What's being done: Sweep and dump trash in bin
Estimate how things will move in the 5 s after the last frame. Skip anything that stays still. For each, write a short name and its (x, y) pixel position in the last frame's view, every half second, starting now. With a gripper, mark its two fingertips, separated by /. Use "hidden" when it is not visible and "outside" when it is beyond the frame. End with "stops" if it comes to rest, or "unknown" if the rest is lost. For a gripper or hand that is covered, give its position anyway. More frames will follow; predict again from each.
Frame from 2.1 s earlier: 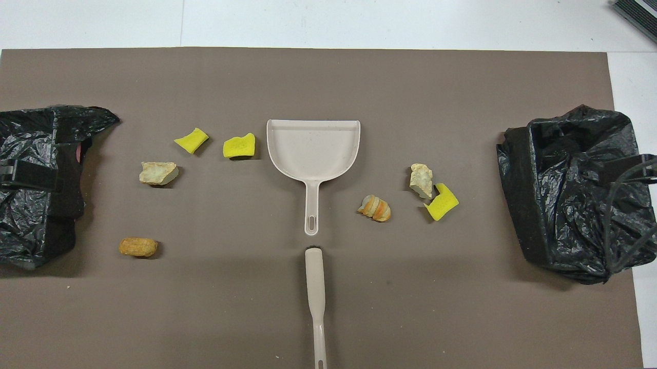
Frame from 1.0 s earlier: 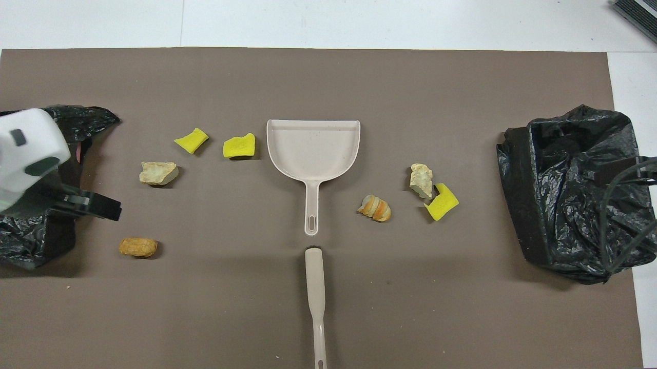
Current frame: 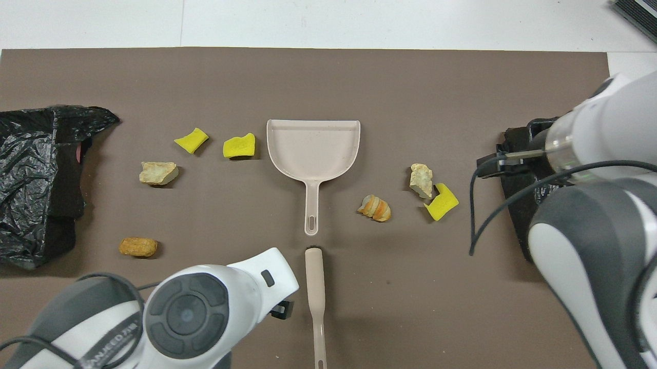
beige dustpan: (313, 158) (313, 158) (313, 158) (313, 158) (313, 158) (313, 158) (309, 148) (301, 162) (291, 198) (285, 211) (283, 213)
beige hand brush: (316, 302) (316, 302) (316, 302) (316, 302) (303, 303) (278, 305) (221, 286) (175, 278) (142, 289) (141, 270) (147, 235)
brown nugget: (139, 247) (139, 247) (139, 247) (139, 247) (139, 247) (139, 247) (139, 247) (139, 247) (139, 247) hidden (162, 204)
robot's left gripper: (274, 301)/(227, 289) (323, 319)/(281, 313) (334, 336)/(293, 334) (332, 330)/(296, 331) (318, 328)/(306, 329) (289, 332)/(278, 334) (234, 310)/(223, 313) (164, 279)/(152, 283) (144, 302)/(132, 310) (158, 287)/(147, 293) (158, 252)/(147, 256)
robot's right gripper: (536, 169)/(483, 172) (474, 169)/(427, 170) (395, 181)/(352, 175) (350, 194)/(310, 190) (330, 207)/(292, 205) (323, 214)/(299, 213) (321, 209)/(308, 209) (348, 214)/(337, 223) (357, 226)/(351, 238) (349, 235)/(344, 247) (346, 237)/(341, 249)

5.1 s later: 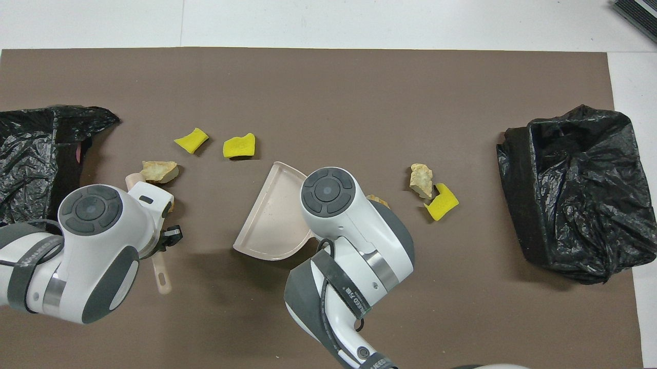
beige hand brush: (148, 229) (129, 215) (128, 218) (188, 218) (239, 223) (211, 197) (208, 168) (203, 162) (186, 189) (147, 201) (131, 201)
yellow sponge piece: (191, 140) (191, 140) (191, 140) (199, 141) (199, 141) (199, 141) hidden hidden hidden (183, 193) (183, 193)
notched yellow sponge piece: (239, 147) (239, 147) (239, 146) (244, 143) (257, 137) (256, 137) (254, 137) (249, 145) (235, 170) (221, 186) (219, 186)
tan wedge-shaped chunk: (159, 171) (162, 165) (163, 167) (220, 165) (262, 164) (261, 166) (256, 175) (253, 185) (248, 195) (243, 201) (243, 201)
brown nugget: (162, 204) (169, 198) (172, 198) (210, 202) (289, 219) (302, 219) stops
robot's left gripper: (159, 246)/(148, 250) (132, 233)/(120, 235) (130, 238)/(119, 239) (191, 237)/(180, 237) (238, 251)/(227, 249) (203, 220)/(193, 214) (197, 180)/(189, 173) (196, 176)/(189, 169) (168, 219)/(159, 213) (146, 221)/(136, 216) (117, 224)/(106, 222)

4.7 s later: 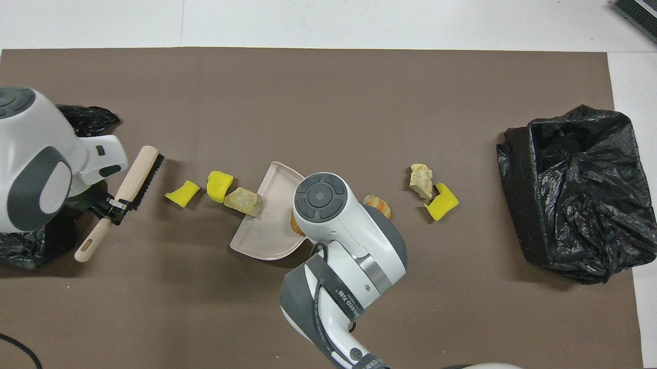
beige dustpan: (279, 214) (279, 214) (279, 214) (279, 214) (280, 213) (294, 190) (360, 150) (454, 138) (540, 144) (601, 172) (635, 199)
beige hand brush: (123, 199) (143, 205) (221, 220) (246, 230) (209, 216) (210, 223) (247, 251) (285, 279) stops
yellow sponge piece: (183, 193) (189, 194) (250, 202) (274, 209) (253, 201) (263, 176) (325, 131) (416, 118) (501, 125) (565, 161) (588, 192)
notched yellow sponge piece: (219, 186) (223, 186) (265, 192) (286, 201) (271, 194) (283, 170) (348, 126) (440, 112) (525, 120) (586, 152) (607, 180)
tan wedge-shaped chunk: (243, 201) (246, 202) (273, 216) (284, 224) (275, 218) (288, 196) (352, 156) (444, 145) (529, 153) (596, 181) (625, 204)
brown nugget: (302, 219) (302, 219) (302, 219) (303, 219) (303, 218) (317, 196) (385, 160) (479, 150) (562, 156) (625, 177) (655, 192)
robot's left gripper: (114, 219)/(103, 216) (139, 222)/(129, 220) (220, 242)/(211, 238) (243, 251)/(233, 247) (206, 235)/(196, 235) (211, 240)/(200, 241) (252, 267)/(242, 269) (295, 302)/(285, 303) (297, 298)/(277, 302) (253, 247)/(213, 255) (151, 209)/(108, 209)
robot's right gripper: (342, 238)/(336, 250) (342, 238)/(336, 250) (342, 238)/(336, 250) (343, 238)/(337, 250) (342, 238)/(336, 250) (355, 219)/(348, 231) (433, 192)/(425, 205) (534, 184)/(525, 198) (631, 186)/(624, 199) outside outside

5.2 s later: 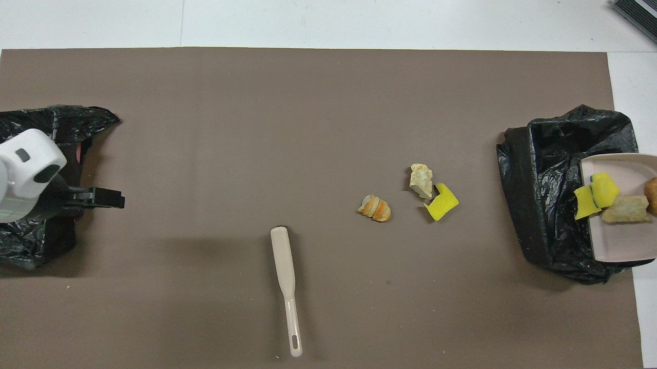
beige dustpan: (639, 208) (646, 220) (651, 232) (612, 219) (524, 180) (409, 135) (324, 116) (287, 113) (281, 118) (280, 129) (280, 129)
yellow sponge piece: (586, 202) (566, 205) (556, 208) hidden hidden hidden (555, 205) stops
notched yellow sponge piece: (604, 189) (580, 189) (566, 190) hidden hidden hidden (566, 190) stops
tan wedge-shaped chunk: (625, 210) (603, 217) (589, 238) (589, 240) (589, 240) hidden (589, 240) stops
brown nugget: (656, 196) (617, 194) (590, 210) hidden hidden hidden (581, 210) stops
robot's left gripper: (116, 200)/(71, 202) (49, 192)/(0, 199) (38, 183)/outside stops
robot's right gripper: outside outside outside outside (617, 234)/(603, 248) (426, 204)/(410, 207) (325, 179)/(311, 179) (291, 171)/(278, 170) (282, 180)/(270, 180) (294, 177)/(264, 176) (312, 210)/(267, 212)

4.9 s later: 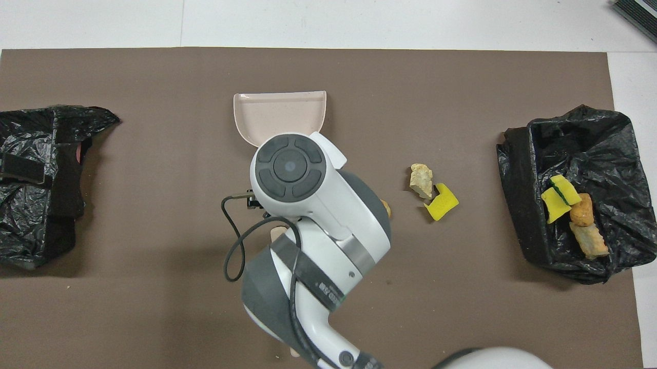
beige dustpan: (280, 129) (280, 129) (280, 129) (280, 129) (280, 129) (280, 129) (273, 125) (257, 123) (259, 144) (271, 171) (283, 195)
beige hand brush: (285, 284) (285, 284) (285, 284) (282, 284) (295, 269) (377, 238) (467, 206) (441, 210) (408, 211) (388, 222) (373, 240)
orange striped pastry piece: (375, 208) (375, 208) (375, 208) (375, 208) (375, 208) (375, 208) (375, 208) (374, 208) (354, 213) (342, 216) (340, 216)
pale rough chunk: (421, 180) (421, 180) (421, 180) (421, 180) (421, 180) (421, 180) (421, 180) (404, 177) (375, 182) (362, 185) (360, 185)
yellow sponge piece: (442, 203) (442, 203) (442, 203) (442, 203) (442, 203) (442, 203) (442, 203) (414, 203) (381, 213) (362, 223) (352, 228)
robot's left gripper: (43, 182)/outside (43, 182)/outside (88, 171)/(31, 169) (194, 155)/(147, 147) (272, 152)/(232, 150) (297, 177)/(261, 178) (279, 174)/(267, 174) (257, 173)/(244, 172) (208, 183)/(197, 176) (207, 206)/(203, 193) (228, 223)/(227, 210)
robot's right gripper: (313, 199)/(268, 201) (304, 298)/(262, 305) (309, 327)/(271, 337) (299, 326)/(279, 331) (302, 309)/(291, 311) (385, 288)/(372, 289) (484, 245)/(471, 246) (467, 244)/(456, 245) (391, 258)/(380, 259) (445, 267)/(433, 267) (410, 286)/(399, 288)

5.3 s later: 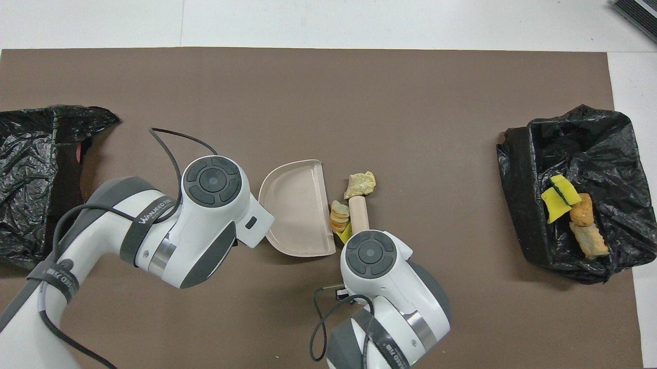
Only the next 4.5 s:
beige dustpan: (292, 210) (293, 209) (294, 208) (293, 204) (281, 191) (247, 176) (230, 173) (230, 171) (223, 169) (221, 167)
beige hand brush: (363, 252) (329, 237) (367, 220) (357, 219) (352, 230) (345, 259) (321, 292) stops
orange striped pastry piece: (339, 215) (282, 194) (287, 193) (290, 192) (278, 179) (246, 163) (234, 160) (227, 160) (223, 157) (221, 155)
pale rough chunk: (359, 184) (359, 186) (359, 186) (332, 199) (293, 207) (258, 197) (242, 194) (239, 192) (234, 189) (233, 186)
yellow sponge piece: (345, 232) (284, 212) (291, 216) (291, 220) (272, 212) (234, 197) (218, 194) (217, 192) (212, 190) (211, 187)
robot's left gripper: (229, 224)/(227, 211) (230, 223)/(229, 210) (231, 223)/(229, 211) (233, 225)/(230, 213) (229, 214)/(226, 202) (178, 184)/(176, 172) (165, 186)/(163, 173) (165, 184)/(163, 174) (158, 182)/(156, 169) (158, 184)/(156, 168)
robot's right gripper: (375, 296)/(363, 298) (339, 290)/(326, 290) (428, 246)/(416, 249) (365, 264)/(354, 266) (350, 273)/(338, 274) (366, 311)/(352, 311) (326, 345)/(314, 346) (329, 345)/(318, 345) (343, 323)/(317, 325) (406, 220)/(364, 215)

